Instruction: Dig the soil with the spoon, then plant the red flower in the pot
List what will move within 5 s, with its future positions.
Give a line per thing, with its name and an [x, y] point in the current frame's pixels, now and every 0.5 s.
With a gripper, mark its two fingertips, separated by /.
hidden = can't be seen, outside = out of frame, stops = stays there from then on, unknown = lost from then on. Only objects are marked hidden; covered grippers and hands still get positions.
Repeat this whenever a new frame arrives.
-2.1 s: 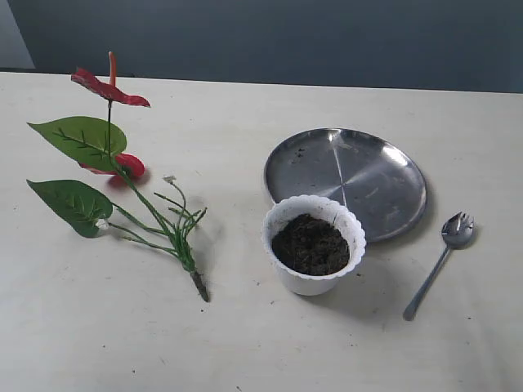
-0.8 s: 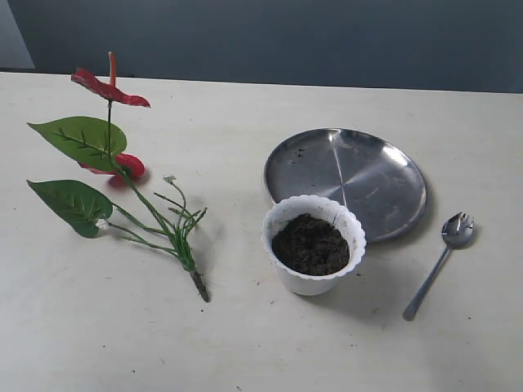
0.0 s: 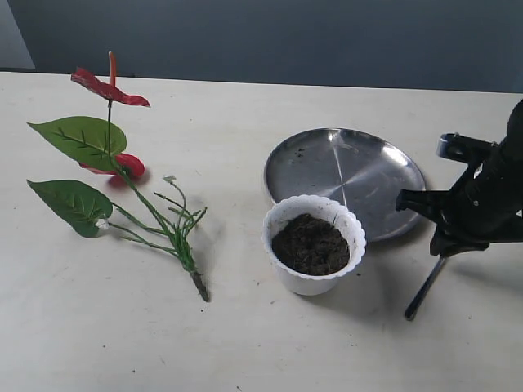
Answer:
metal spoon: [441, 260] [441, 260] [441, 260] [441, 260] [446, 245] [463, 190] [448, 157] [336, 209] [348, 227] [347, 233] [344, 226]
robot's right gripper: [439, 246]/[444, 247] [437, 244]/[453, 248] [435, 243]/[458, 249] [433, 246]/[461, 253] [437, 264]/[447, 267] [474, 274]/[477, 274] [422, 127]/[424, 124] [345, 200]/[345, 197] [352, 208]/[351, 205] [361, 223]/[360, 220] [372, 226]/[371, 223]

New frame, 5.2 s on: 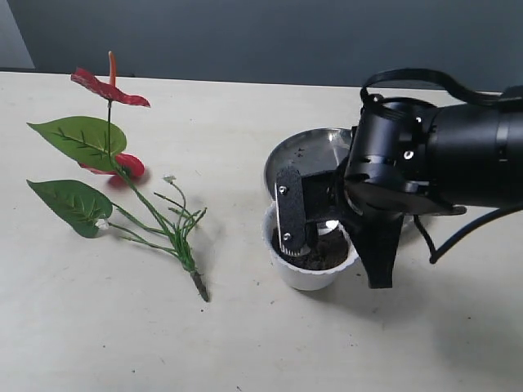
metal spoon: [343, 224] [339, 191] [342, 159] [368, 143] [347, 181] stops
red flower with green leaves: [116, 175] [116, 175] [116, 175] [116, 175] [116, 175] [116, 175] [116, 175] [116, 165] [115, 114] [115, 63] [257, 52]
robot's right gripper: [365, 218]/[364, 215] [360, 221]/[359, 218] [351, 132]/[352, 130] [349, 141]/[351, 139] [344, 175]/[345, 174] [338, 153]/[358, 138] [170, 179]/[194, 160] [126, 202]/[161, 173] [145, 219]/[162, 203] [121, 132]/[123, 131] [270, 48]/[272, 48]

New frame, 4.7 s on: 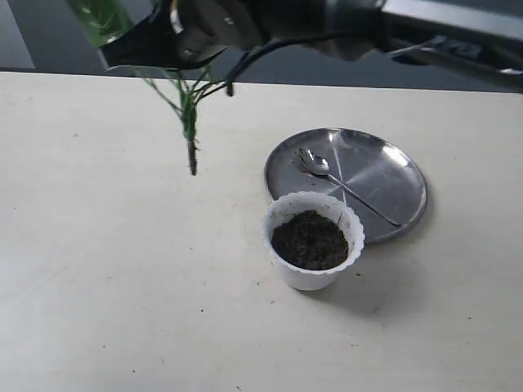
red flower with green leaves: [163, 33] [319, 65] [355, 96] [344, 124] [329, 140] [324, 142] [313, 149] [320, 161] [320, 163] [331, 165] [341, 169]
robot's right gripper: [169, 54]/[171, 53] [294, 86]/[296, 85] [328, 125]/[330, 124] [298, 162]/[300, 161] [286, 185]/[288, 183] [289, 187]/[290, 186] [284, 208]/[295, 198] [295, 213]/[306, 204] [294, 216]/[306, 206] [288, 222]/[314, 201] [296, 233]/[322, 211]

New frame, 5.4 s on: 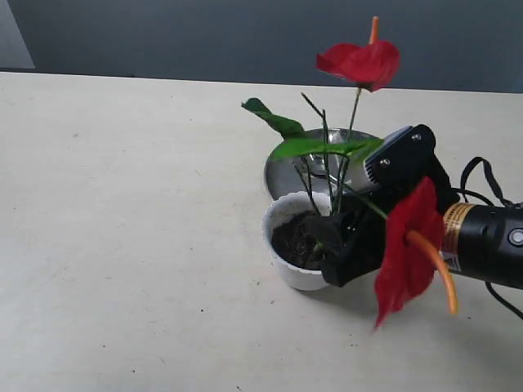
red flower with green leaves: [350, 171] [351, 187] [348, 191] [348, 194] [346, 198] [339, 206] [347, 209] [358, 223] [357, 226] [357, 230] [356, 236]
robot's right gripper: [308, 223]/[336, 201] [308, 232]/[336, 211] [315, 226]/[344, 204] [327, 230]/[357, 210] [336, 227]/[368, 206] [330, 258]/[358, 235] [339, 253]/[369, 231] [344, 261]/[374, 239] [345, 273]/[374, 253] [345, 293]/[375, 274] [355, 304]/[377, 292]

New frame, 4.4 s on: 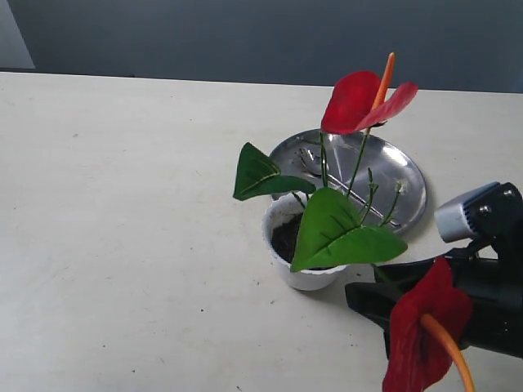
red flower with green leaves: [357, 229] [356, 234] [356, 240] [355, 243] [355, 246] [355, 249] [355, 250] [355, 253] [355, 256] [356, 260] [357, 266]
robot's right gripper: [346, 293]/[375, 274] [351, 304]/[378, 288] [360, 321]/[382, 309] [362, 322]/[385, 312] [379, 327]/[402, 318] [393, 319]/[418, 312] [477, 296]/[486, 298] outside outside stops

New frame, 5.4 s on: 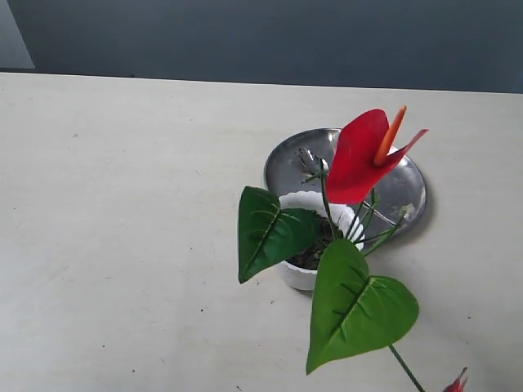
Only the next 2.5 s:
red flower with green leaves: [357, 273] [358, 280] stops

